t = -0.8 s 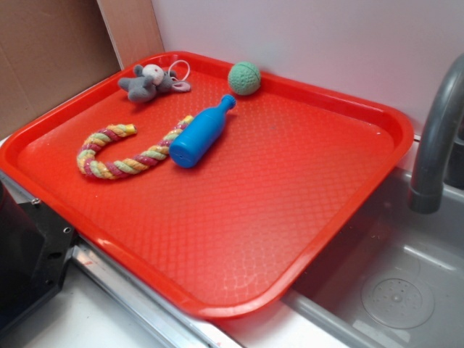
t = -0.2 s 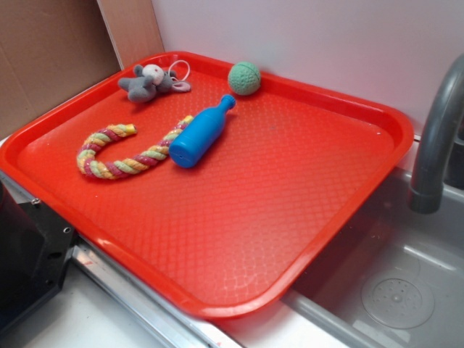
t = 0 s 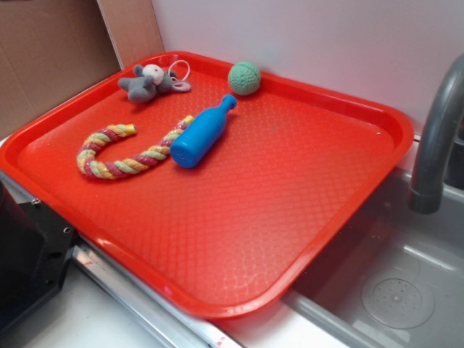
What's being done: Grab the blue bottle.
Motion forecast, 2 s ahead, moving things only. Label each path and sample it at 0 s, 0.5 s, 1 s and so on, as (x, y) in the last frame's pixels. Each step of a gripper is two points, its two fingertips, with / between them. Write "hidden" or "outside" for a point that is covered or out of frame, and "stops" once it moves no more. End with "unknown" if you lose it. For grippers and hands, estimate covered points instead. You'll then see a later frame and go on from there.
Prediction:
blue plastic bottle: (201, 133) (200, 133) (200, 133) (206, 135) (216, 136)
robot's right gripper: outside (115, 48)/(177, 35) (168, 98)/(224, 89) (199, 137)/(251, 135) (206, 141)/(248, 141)

